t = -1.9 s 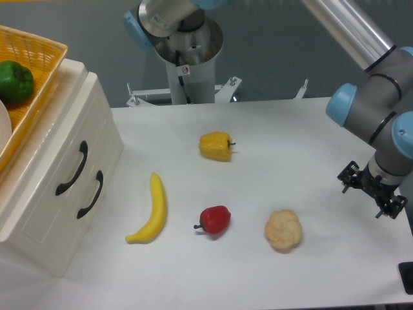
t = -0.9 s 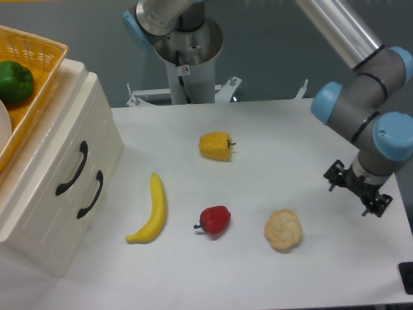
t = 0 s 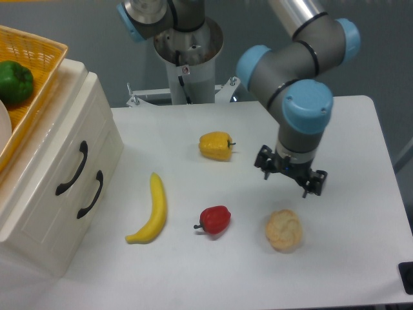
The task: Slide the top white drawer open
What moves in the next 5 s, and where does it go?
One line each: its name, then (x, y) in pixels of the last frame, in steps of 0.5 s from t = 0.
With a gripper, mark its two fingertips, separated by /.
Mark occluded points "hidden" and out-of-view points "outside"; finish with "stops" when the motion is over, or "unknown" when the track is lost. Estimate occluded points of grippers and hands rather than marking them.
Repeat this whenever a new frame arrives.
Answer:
gripper: (302, 194)/(266, 177) (267, 185)/(229, 174) (244, 175)/(204, 168) (218, 172)/(178, 167) (184, 176)/(145, 167) (162, 176)/(122, 166) (141, 176)/(100, 166) (126, 176)/(86, 165) (118, 176)/(78, 163) (118, 177)/(79, 164) (118, 179)/(80, 167)

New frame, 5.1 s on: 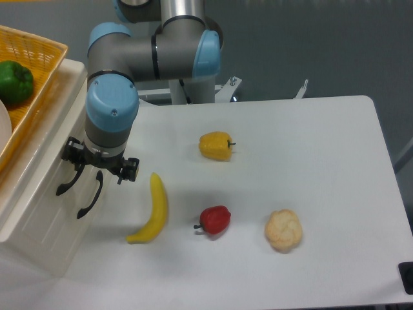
top white drawer: (20, 157) (21, 158) (25, 158) (31, 159) (38, 160) (50, 163) (62, 166) (74, 169) (82, 172) (88, 174) (90, 175)
gripper: (118, 179)/(80, 167) (120, 180)/(82, 168) (124, 182)/(86, 169) (127, 181)/(90, 167) (136, 184)/(99, 170) (150, 186)/(113, 172) (164, 189)/(126, 176) (173, 191)/(136, 178) (183, 194)/(145, 182) (191, 194)/(154, 182) (193, 197)/(155, 184)

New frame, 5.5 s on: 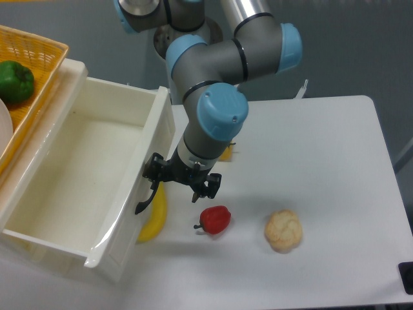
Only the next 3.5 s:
gripper: (192, 198)/(154, 185) (192, 198)/(155, 186) (201, 202)/(162, 189) (242, 206)/(203, 194) (288, 206)/(254, 184) (324, 203)/(290, 176) (338, 208)/(304, 181) (337, 213)/(304, 186)

